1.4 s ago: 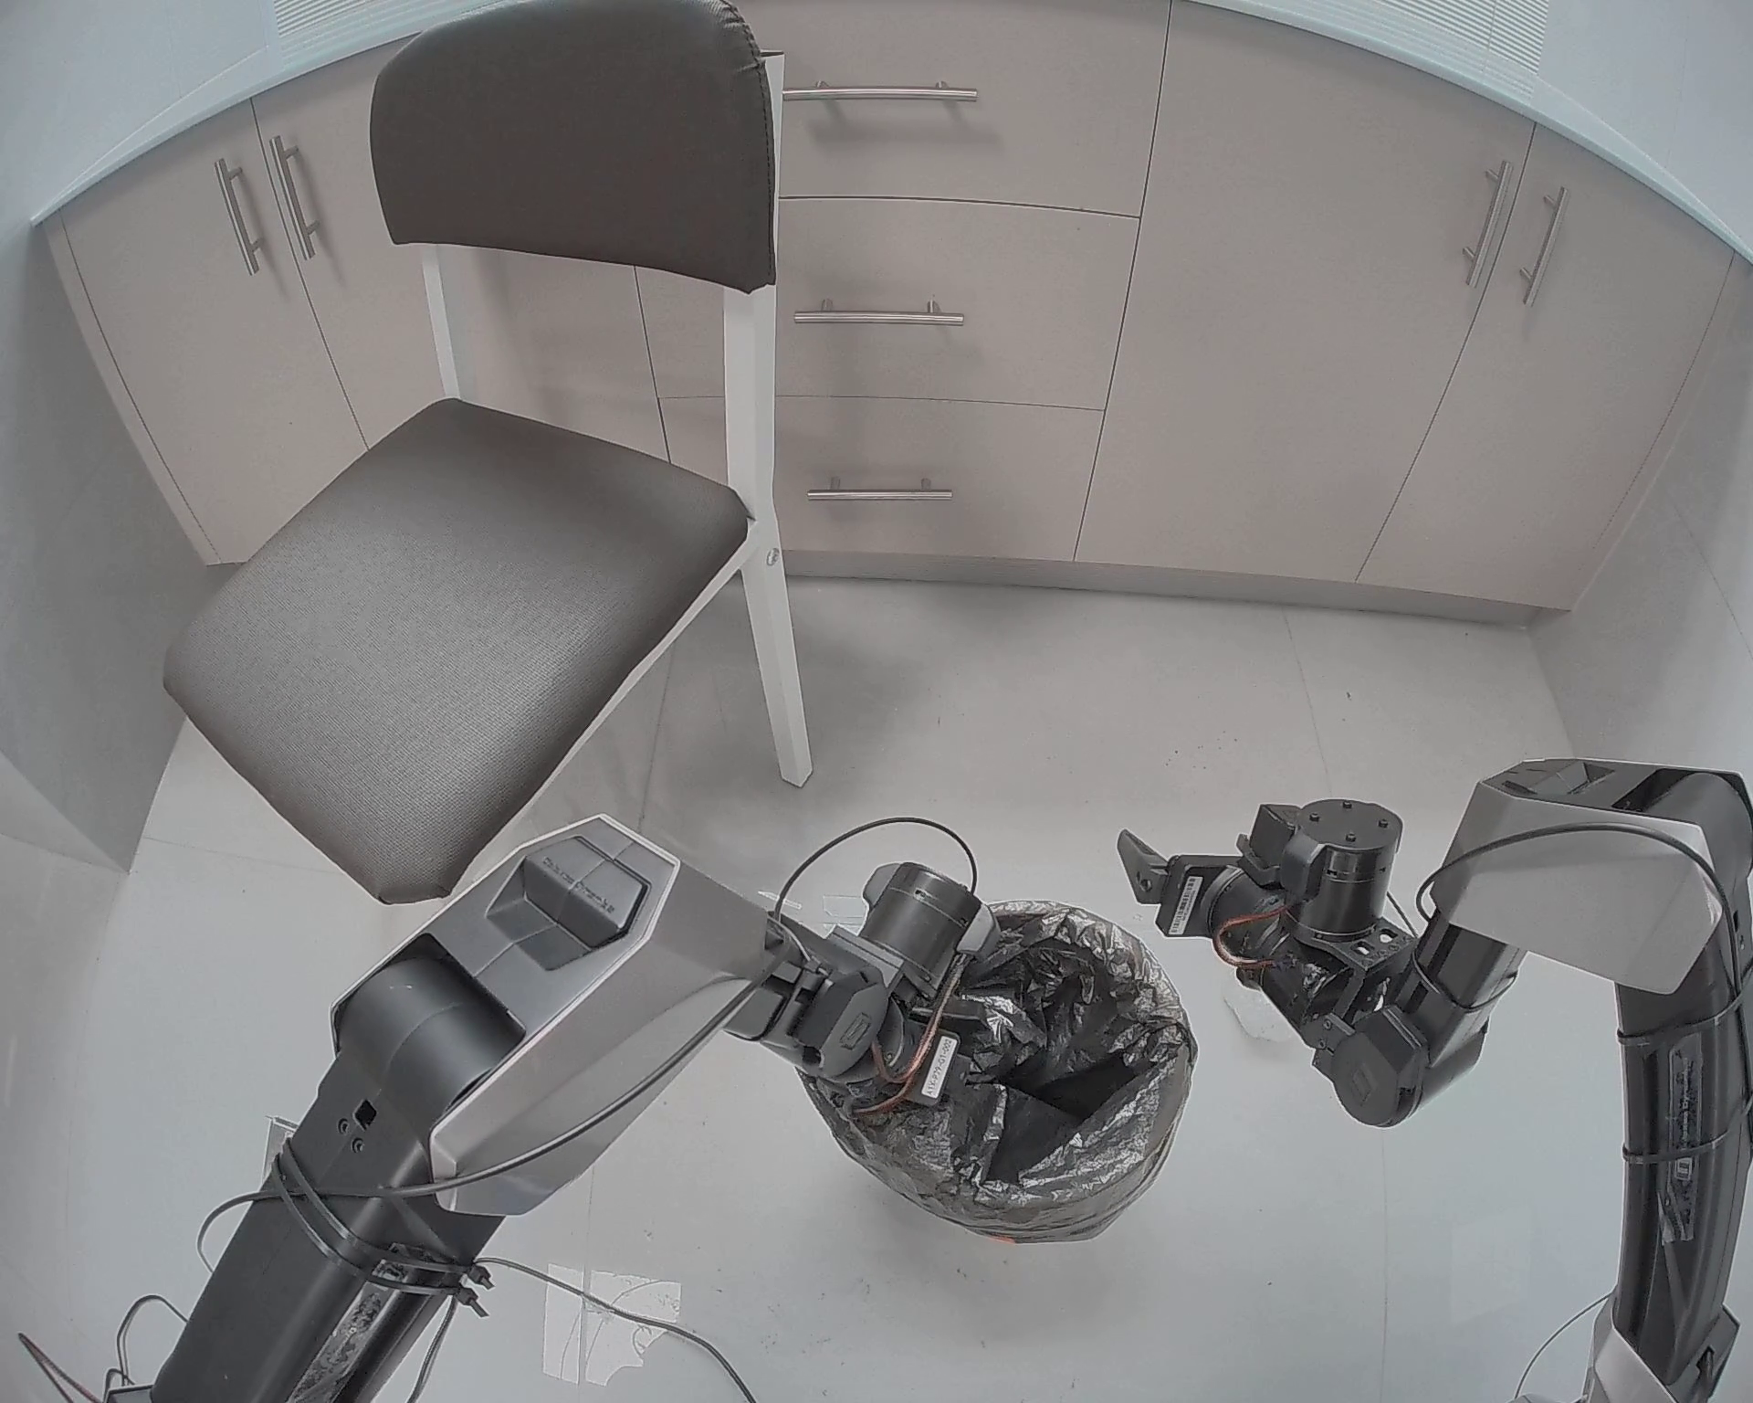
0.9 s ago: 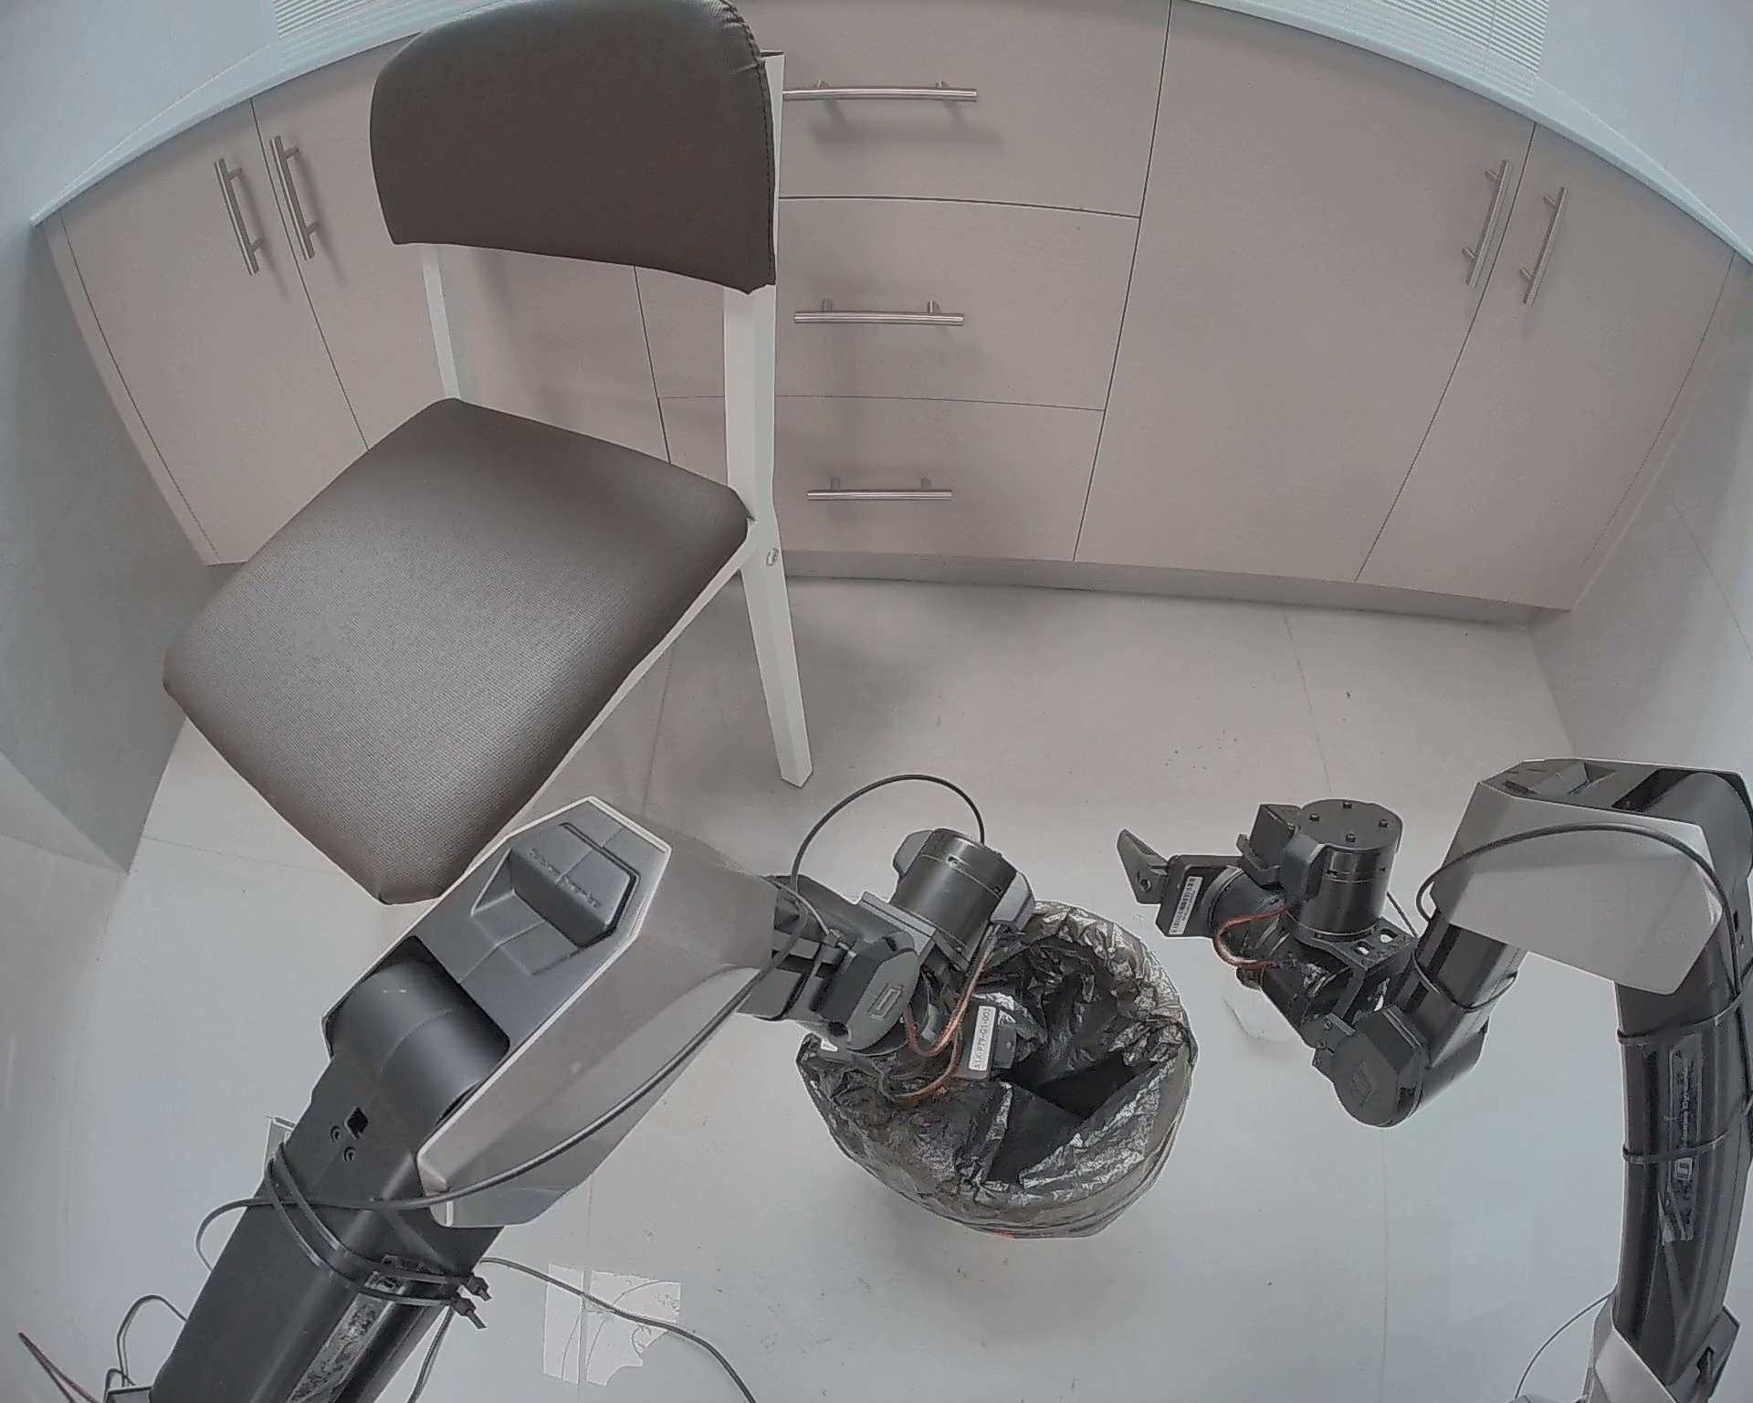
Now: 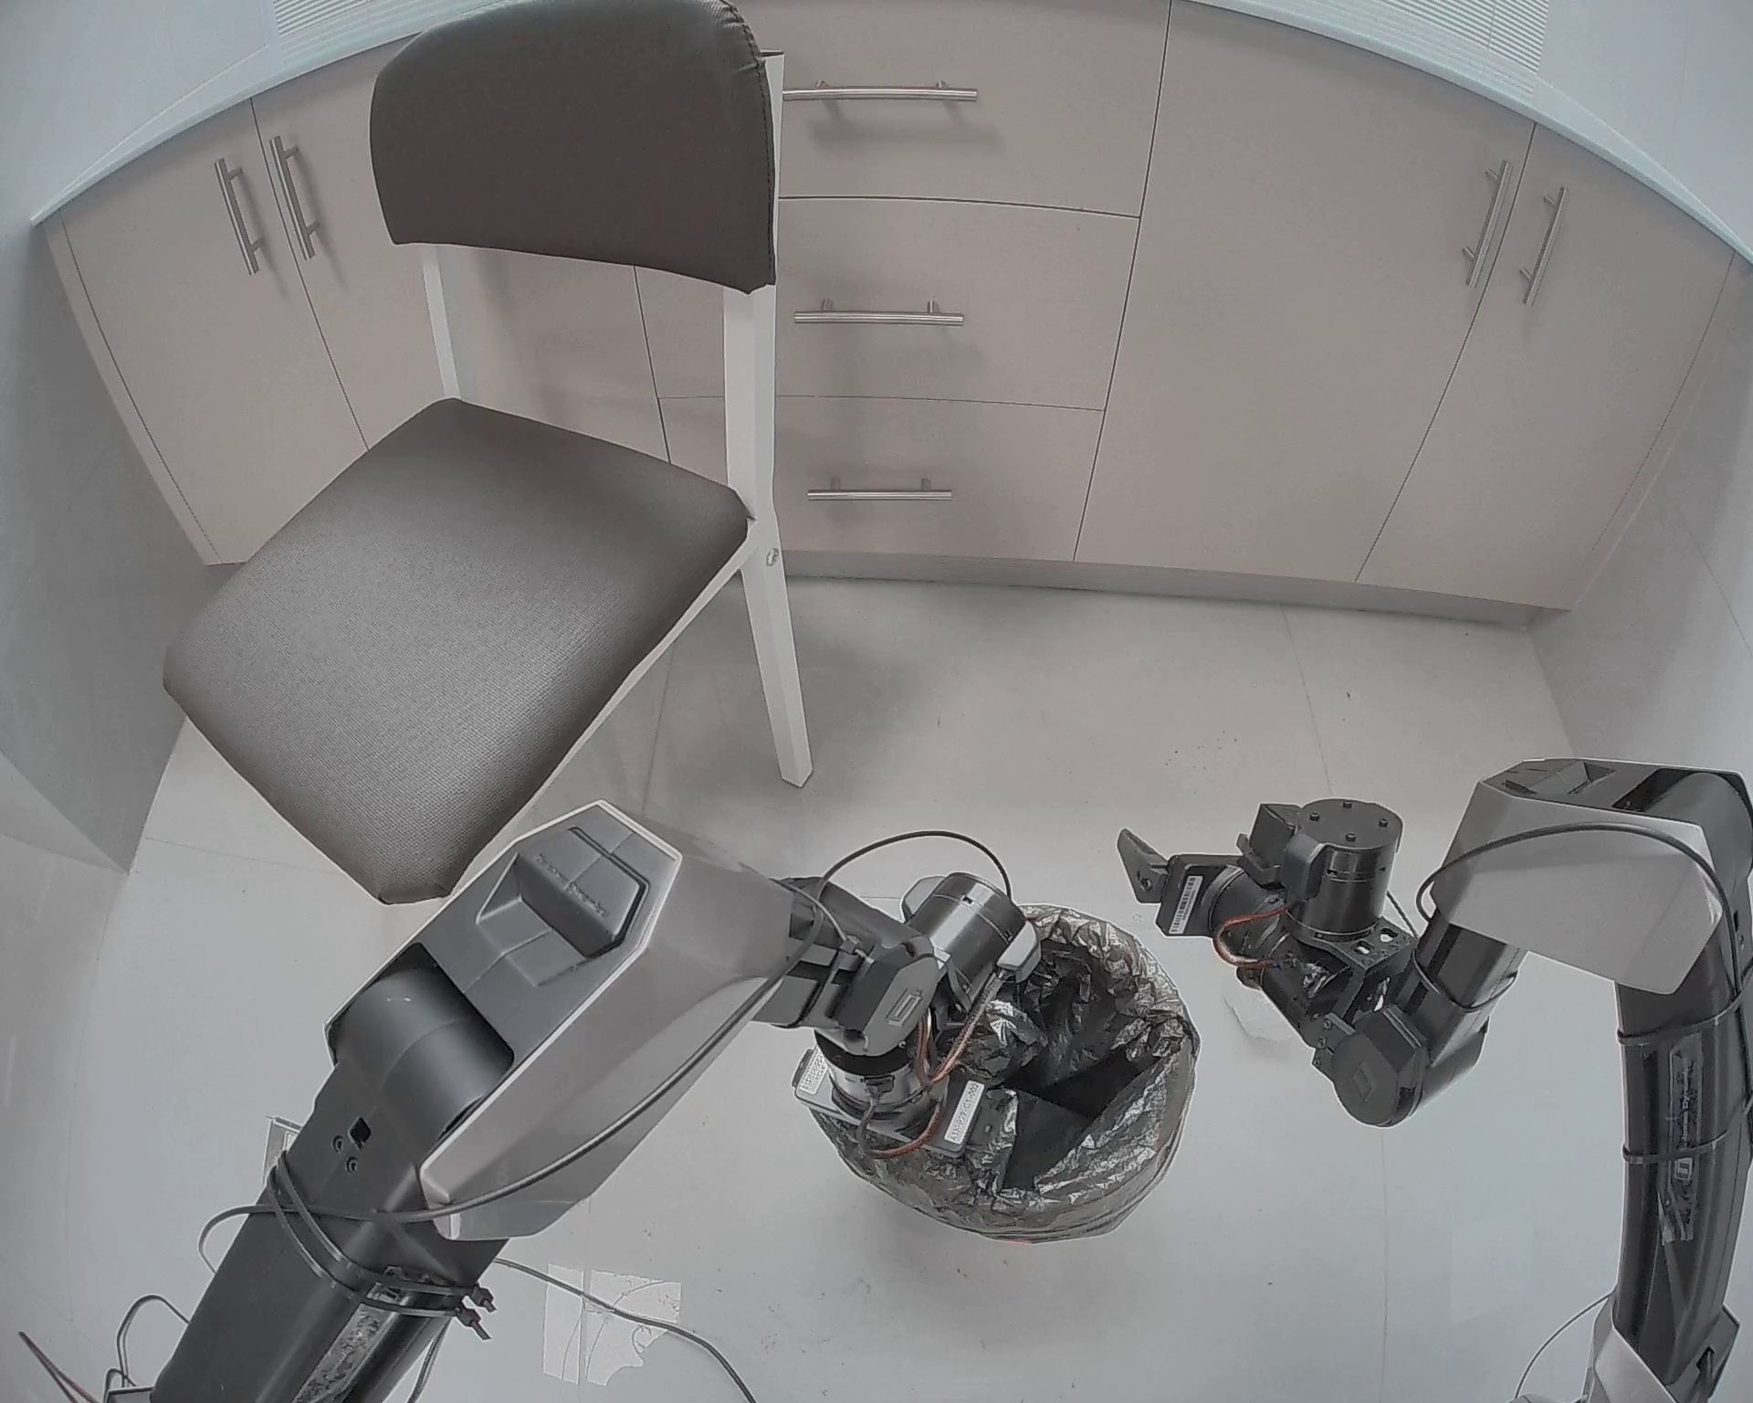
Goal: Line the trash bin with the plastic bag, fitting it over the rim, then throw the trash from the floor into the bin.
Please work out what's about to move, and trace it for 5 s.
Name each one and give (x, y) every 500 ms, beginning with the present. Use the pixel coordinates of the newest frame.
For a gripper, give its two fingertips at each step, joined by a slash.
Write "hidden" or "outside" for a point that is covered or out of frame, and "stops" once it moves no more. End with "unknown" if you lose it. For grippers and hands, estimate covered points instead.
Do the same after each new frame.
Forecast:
trash bin: (1003, 1077) (976, 1118) (950, 1159) (939, 1181) (924, 1204) (934, 1207) (947, 1196) stops
black plastic bag: (1003, 1071) (975, 1115) (948, 1158) (937, 1181) (921, 1206) (931, 1210) (945, 1199) stops
robot's left gripper: (840, 1103)/(965, 1146) (786, 1161)/(908, 1210) (749, 1223)/(870, 1263) (748, 1254)/(874, 1279) (728, 1272)/(856, 1305) (782, 1200)/(914, 1221) (802, 1160)/(938, 1176) (775, 1134)/(927, 1149) (667, 1025)/(853, 1029) (327, 998)/(522, 960) (222, 818)/(375, 680)
robot's right gripper: (1129, 832)/(1240, 836) (1128, 832)/(1239, 836) (1129, 830)/(1240, 834) (1129, 830)/(1240, 834) (1129, 831)/(1240, 835) (1128, 833)/(1239, 836) (1128, 829)/(1240, 833) (1101, 897)/(1208, 884) (1061, 1007)/(1165, 974) (1024, 1083)/(1127, 1044) (1020, 1096)/(1125, 1057)

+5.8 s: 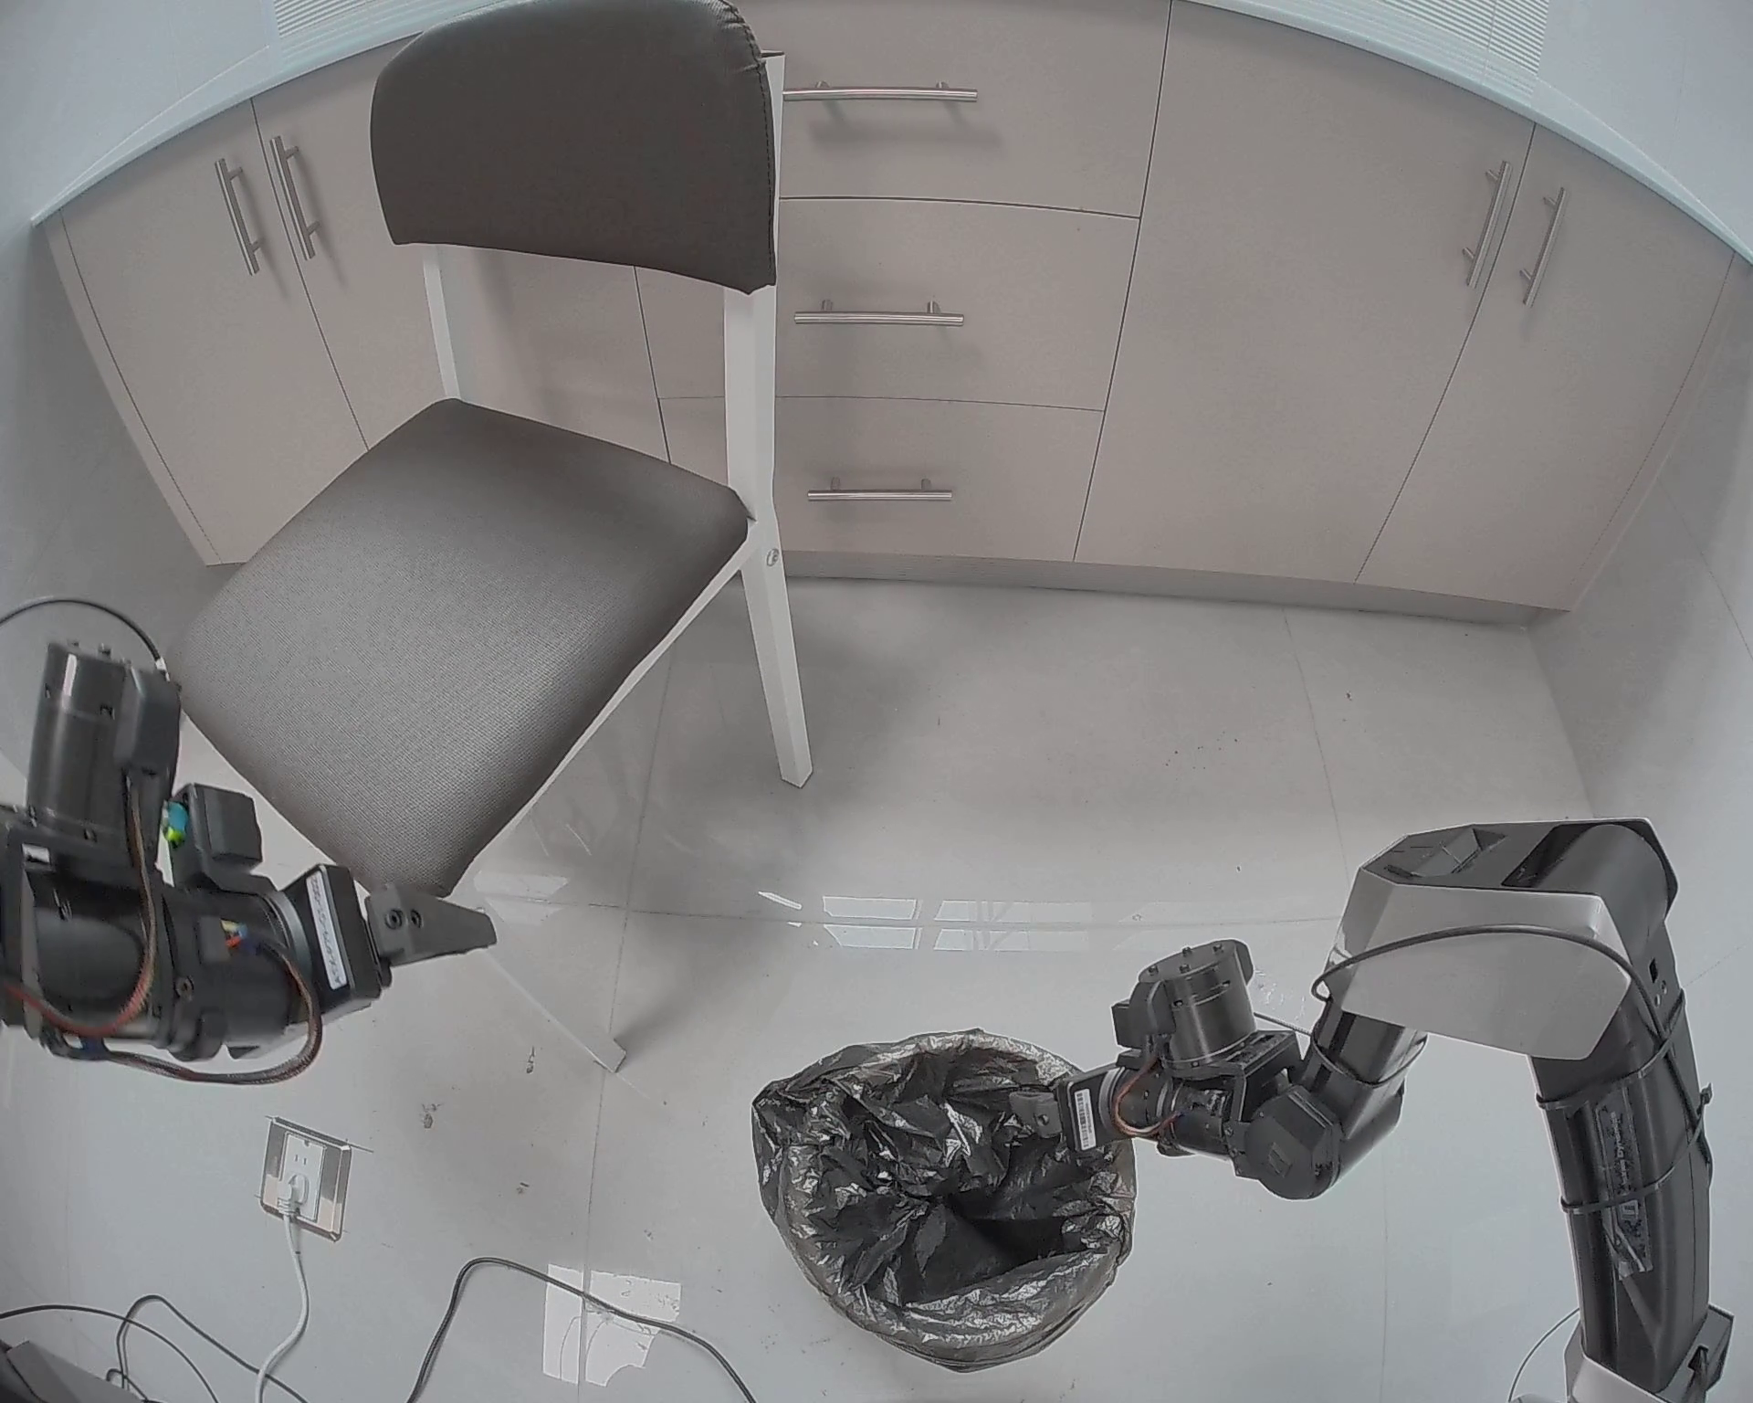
trash bin: (948, 1195) (955, 1176) (968, 1143) (976, 1101) (962, 1085) (959, 1082) (960, 1081) (961, 1080) (963, 1073) (965, 1064) (967, 1058)
black plastic bag: (945, 1197) (954, 1176) (968, 1139) (976, 1095) (962, 1079) (959, 1077) (960, 1076) (961, 1074) (963, 1067) (965, 1059) (967, 1052)
robot's left gripper: (366, 997)/(487, 936) (450, 1034)/(554, 991) (487, 1158)/(584, 1125) (490, 1193)/(588, 1161) stops
robot's right gripper: (1020, 1092)/(1129, 1056) (1005, 1052)/(1119, 1025) (1012, 977)/(1131, 972) (1038, 947)/(1157, 944) (1051, 938)/(1170, 935) (998, 1003)/(1118, 988) (1013, 989)/(1131, 978) (1046, 964)/(1162, 957) (1064, 947)/(1180, 941) (1076, 939)/(1192, 933) (1040, 955)/(1160, 938)

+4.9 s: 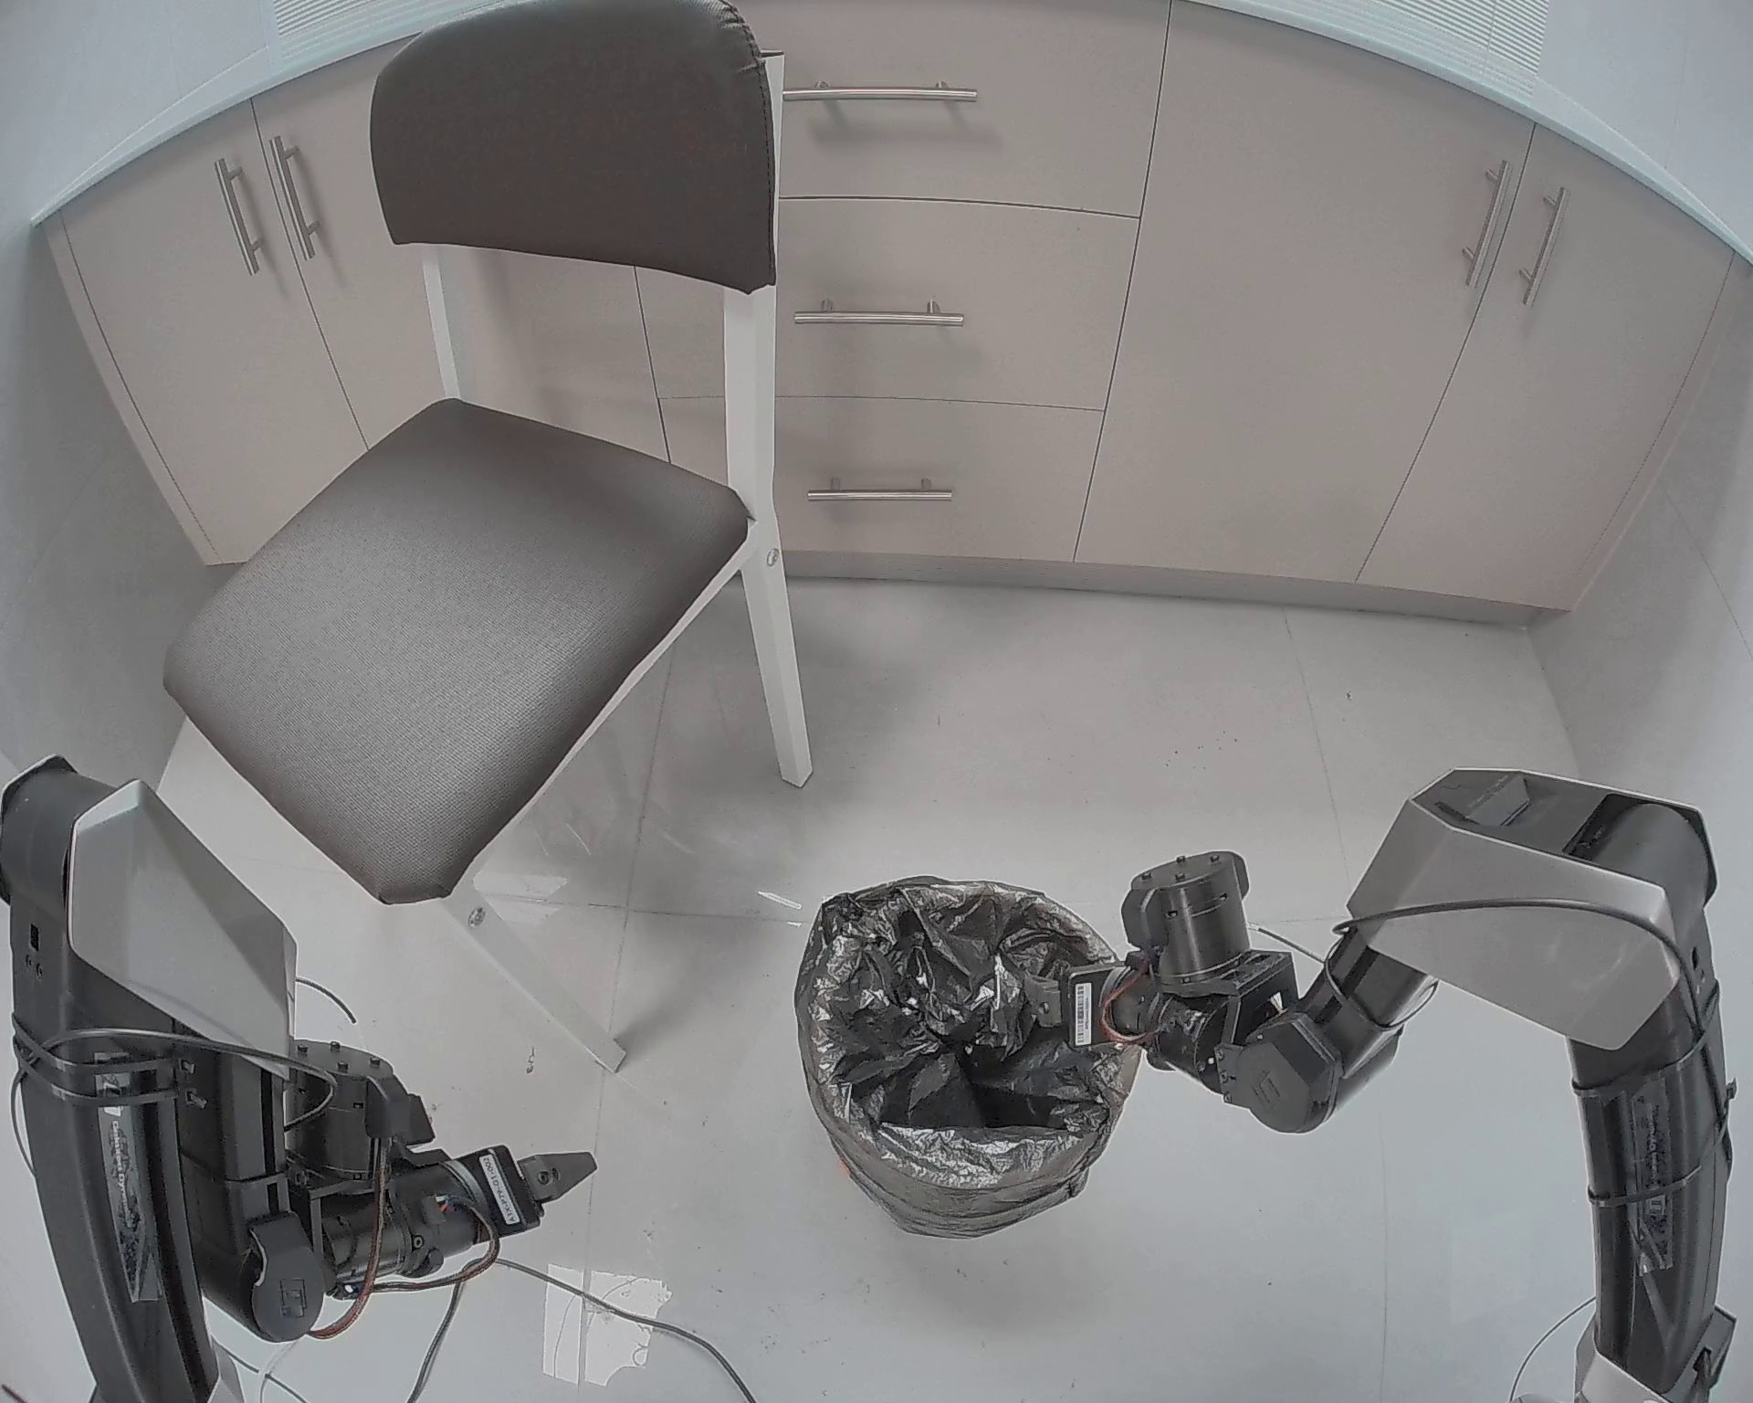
robot's left gripper: (491, 1199)/(589, 1169) (493, 1200)/(591, 1169) (493, 1214)/(594, 1185) (455, 1185)/(567, 1169) (289, 1151)/(404, 1165) (119, 1203)/(225, 1252) (72, 1215)/(187, 1256) (84, 1194)/(213, 1265) (83, 1179)/(204, 1233) (96, 1180)/(226, 1252) (101, 1180)/(231, 1256)
robot's right gripper: (1036, 975)/(1155, 957) (1149, 805)/(1261, 815) (1231, 648)/(1326, 684) (1250, 717)/(1339, 748) (1257, 816)/(1345, 834) (1271, 909)/(1357, 915) (1269, 947)/(1354, 949) (1242, 957)/(1328, 957) (1233, 988)/(1320, 981) (1235, 1002)/(1321, 992) (1256, 999)/(1300, 994)

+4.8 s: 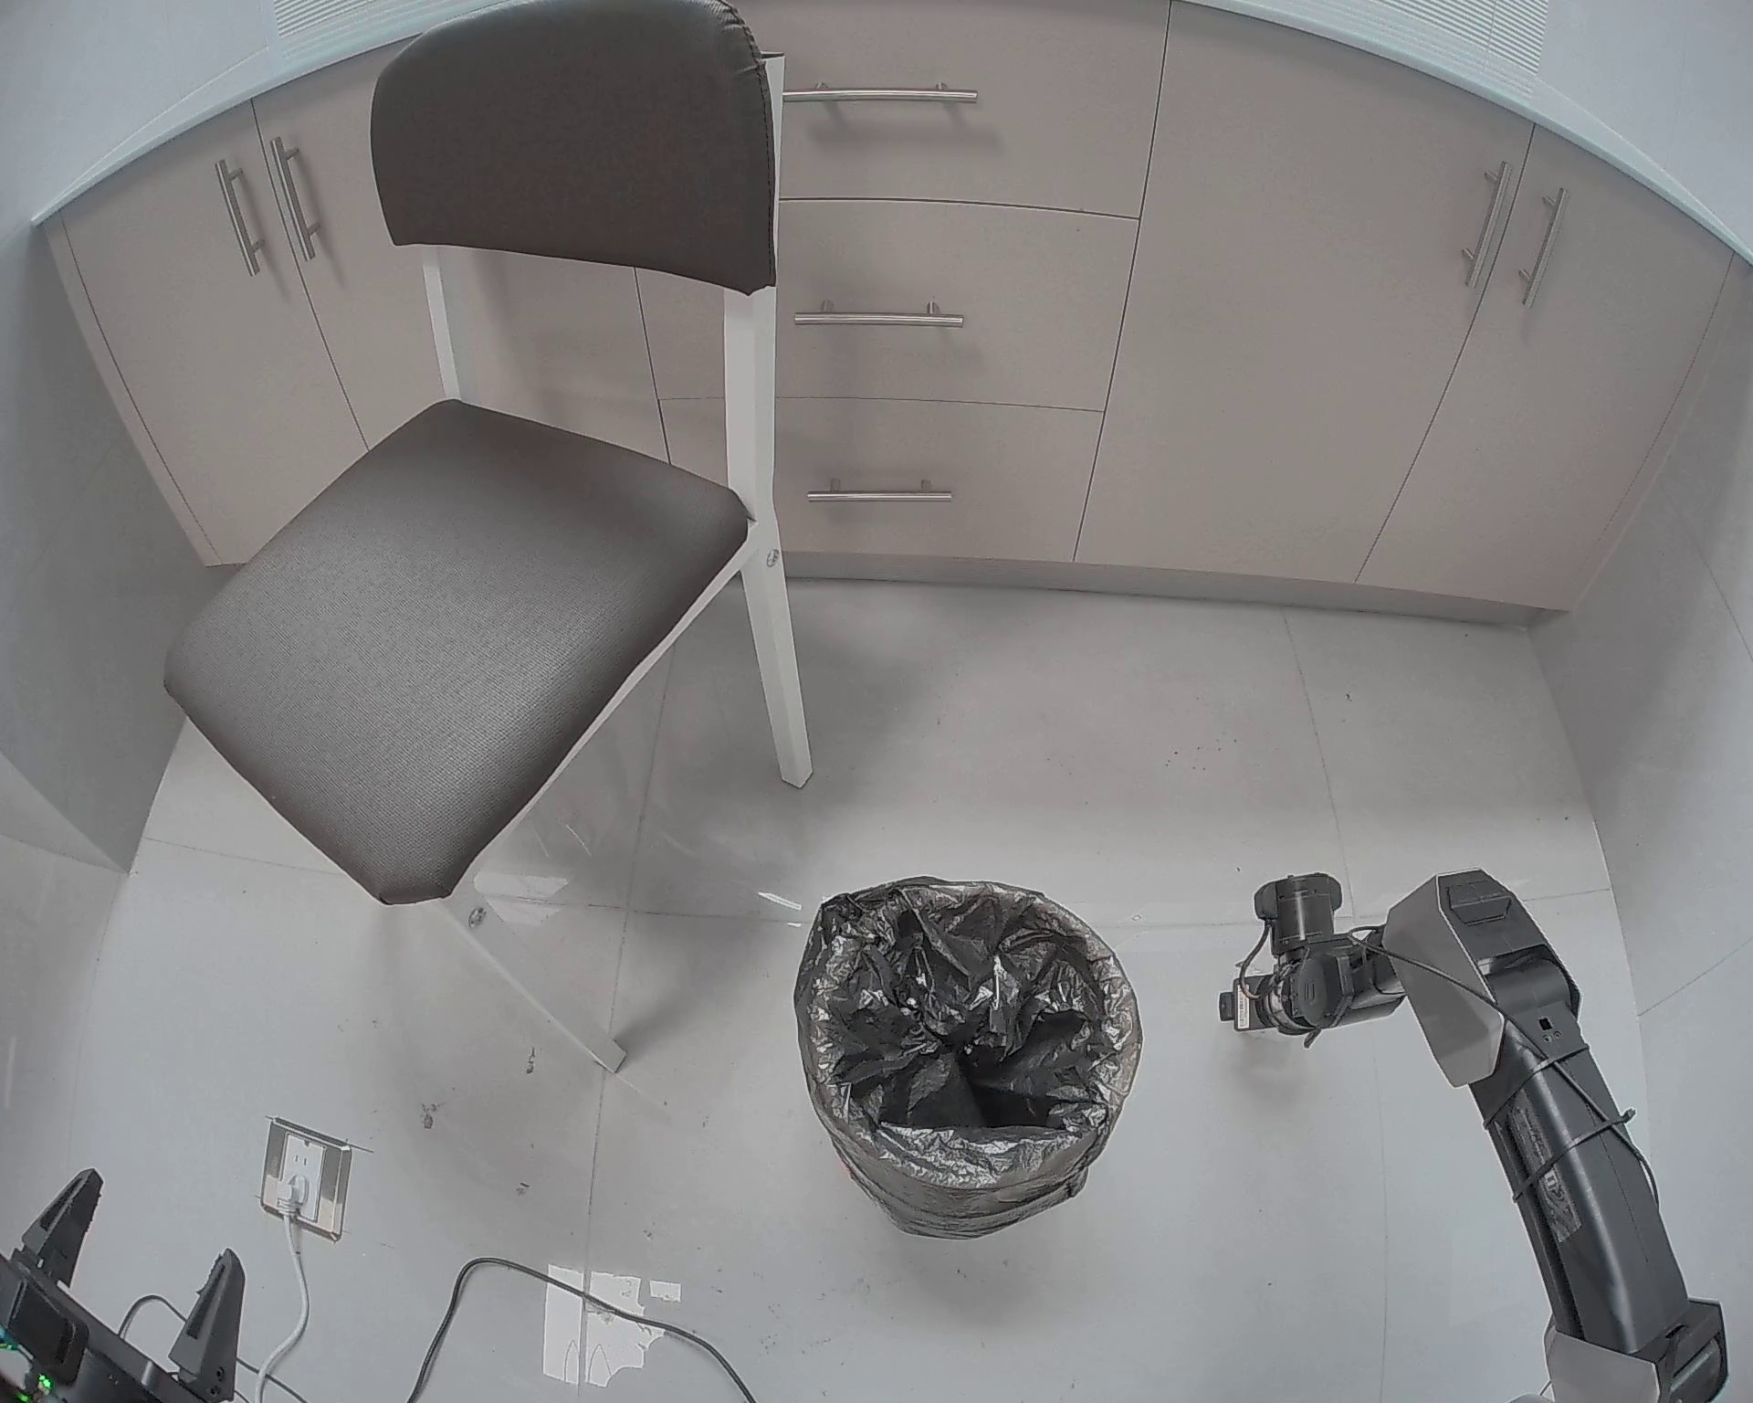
crumpled white trash: (1263, 1003) (1263, 1003) (1274, 925) (1291, 740) (1251, 654) (1173, 681) (1095, 707) (1035, 802) (981, 914) (944, 986) (936, 998)
robot's left gripper: (102, 1180)/(233, 1256) (100, 1180)/(230, 1255) (80, 1179)/(201, 1231) (53, 1177)/(172, 1219) (66, 1175)/(195, 1238) (64, 1172)/(193, 1237) (97, 1187)/(226, 1261) stops
robot's right gripper: (1235, 1002)/(1321, 992) (1266, 998)/(1291, 995) (1267, 981)/(1292, 980) (1295, 710)/(1320, 720) (1287, 603)/(1313, 615) (1261, 574)/(1289, 586) (1117, 681)/(1147, 688) (975, 903)/(1008, 897) (958, 956)/(989, 946) (949, 988)/(980, 978) (951, 996)/(982, 986)

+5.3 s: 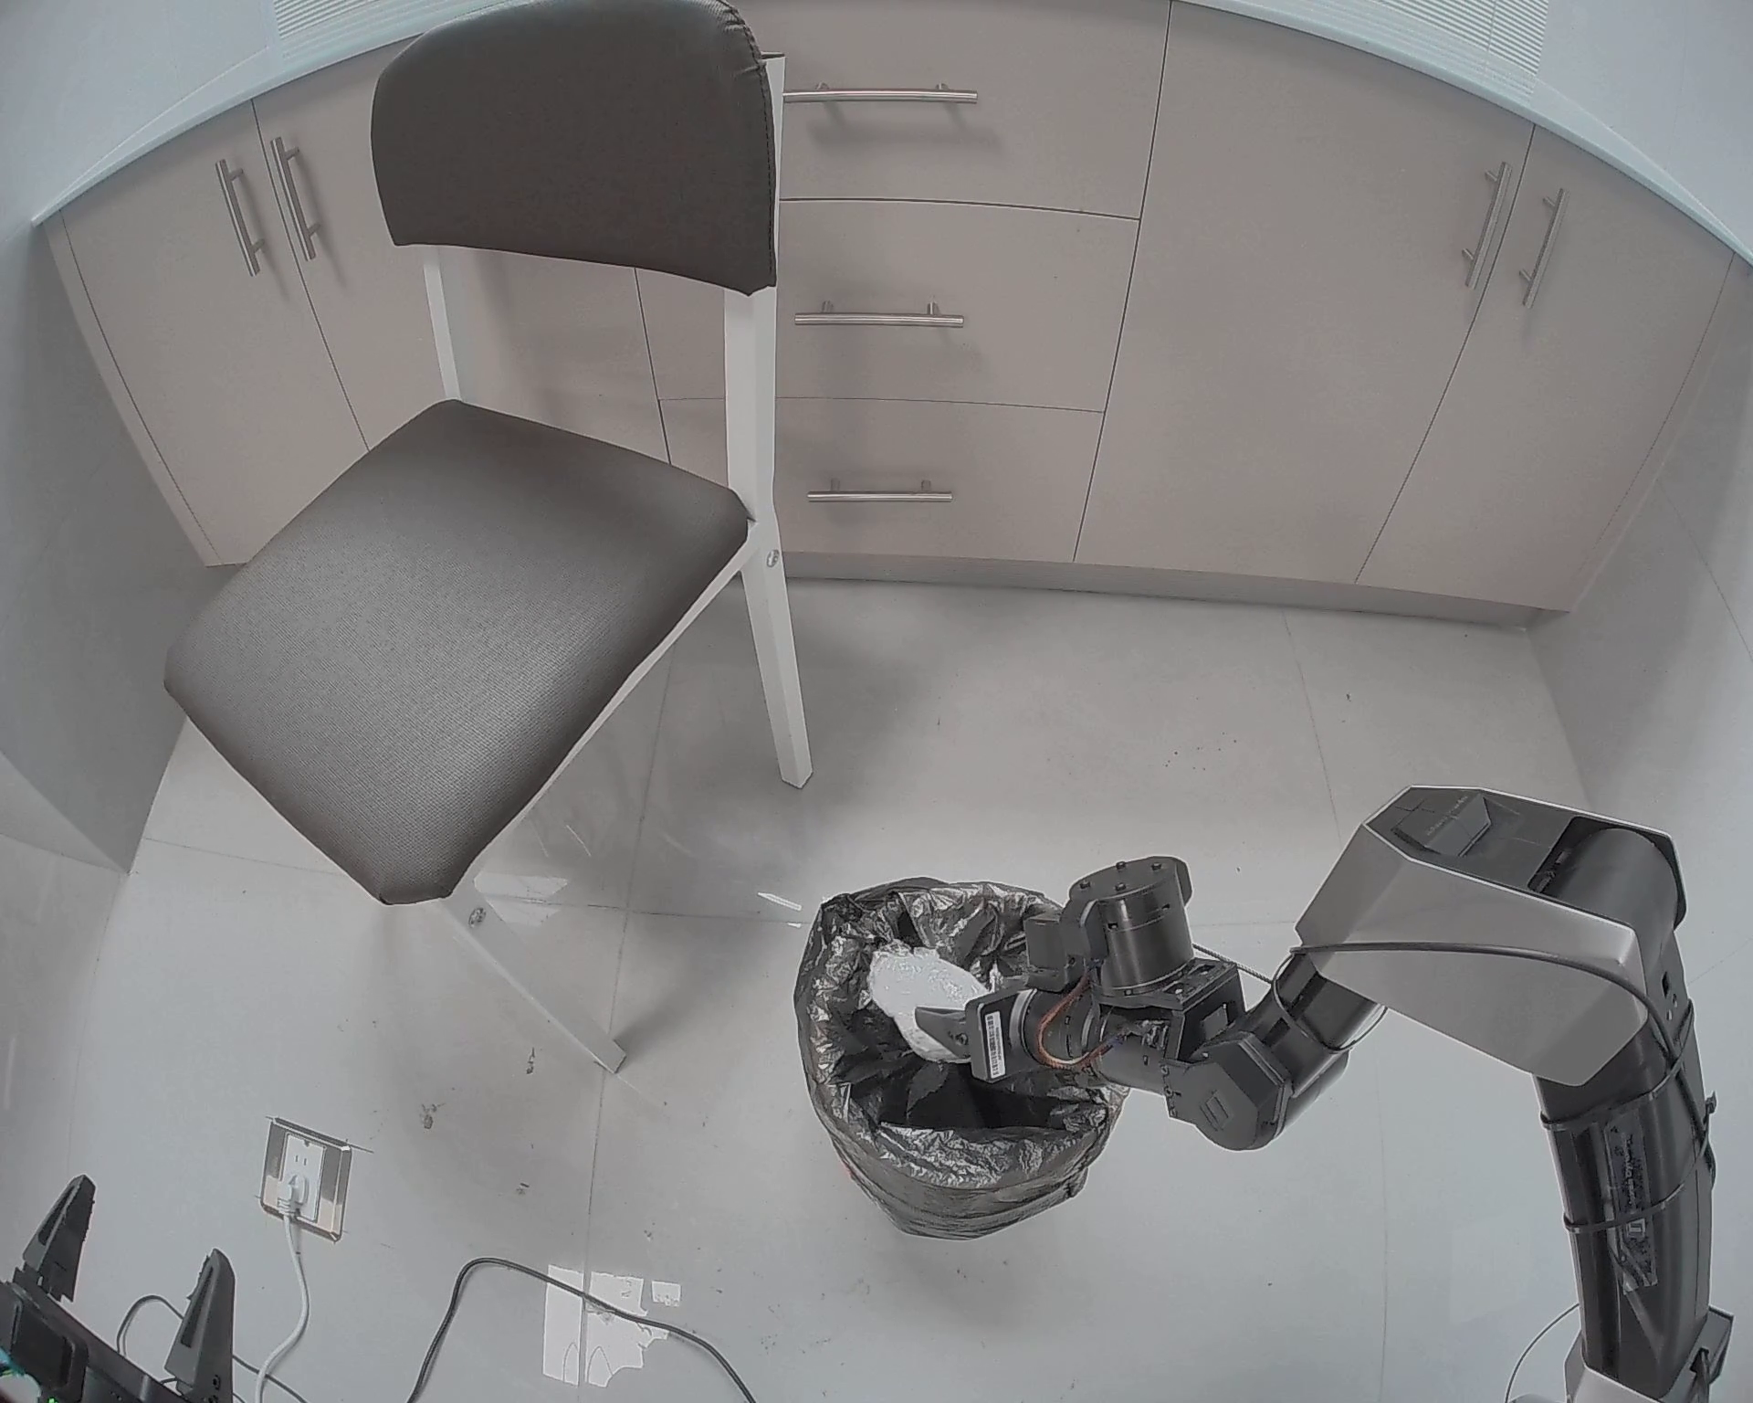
crumpled white trash: (931, 1006) (933, 1036) (934, 1066) (951, 1080) stops
robot's right gripper: (923, 1007)/(1008, 979) (910, 1009)/(1020, 973) (917, 997)/(1028, 961) (916, 985)/(1028, 950) (904, 973)/(1016, 940) (908, 958)/(1021, 933) (912, 973)/(1024, 947) (899, 990)/(1013, 959) (949, 1001)/(954, 999) (936, 940)/(941, 939) (961, 923)/(965, 922)

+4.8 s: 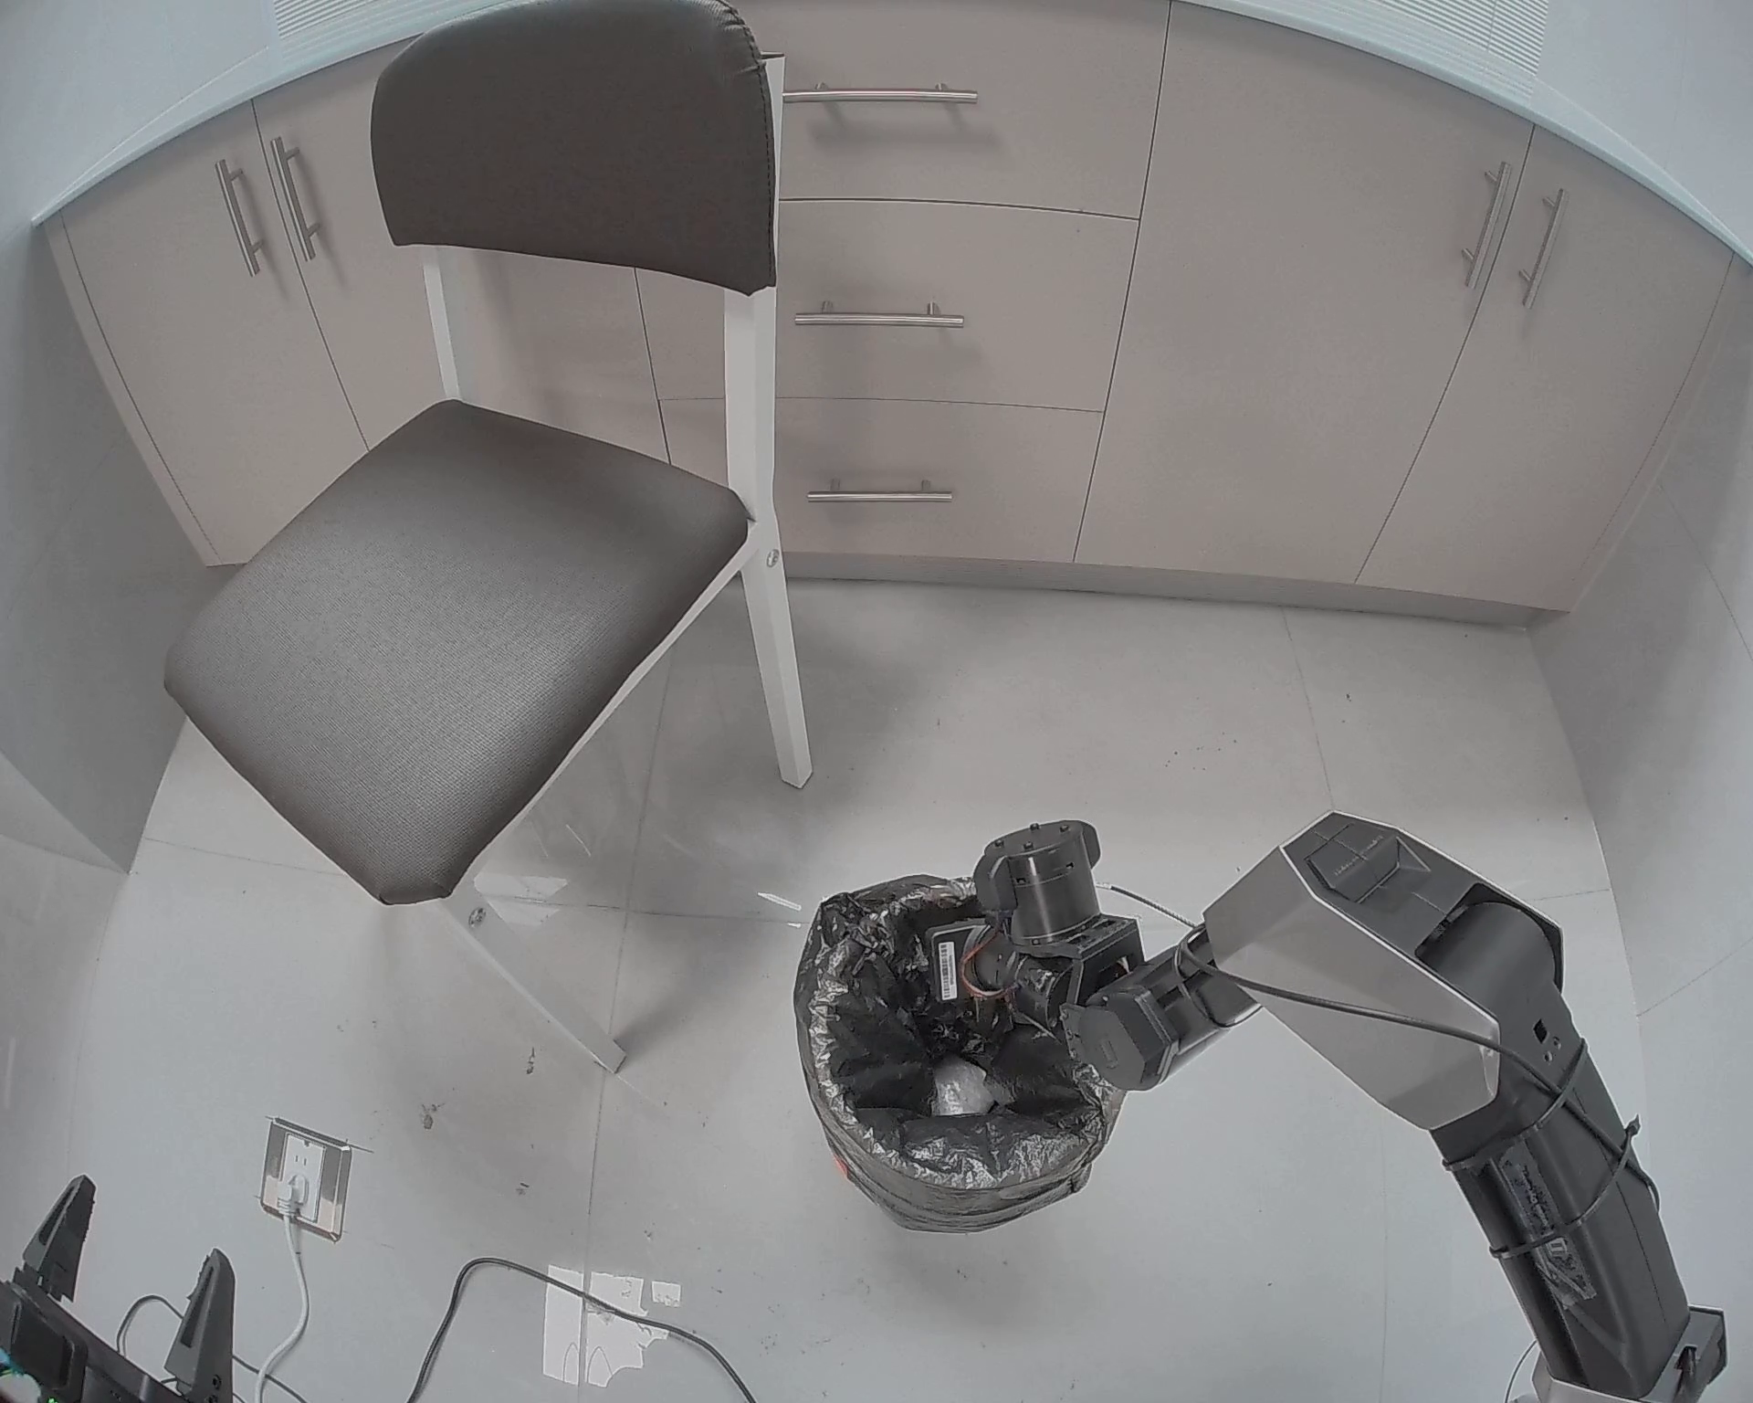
robot's right gripper: (960, 921)/(965, 920) (961, 943)/(966, 942) (958, 935)/(963, 934) (1003, 970)/(1009, 970) (1090, 881)/(1096, 880) (1514, 634)/(1519, 635) outside outside outside outside (1717, 1136)/(1721, 1133)

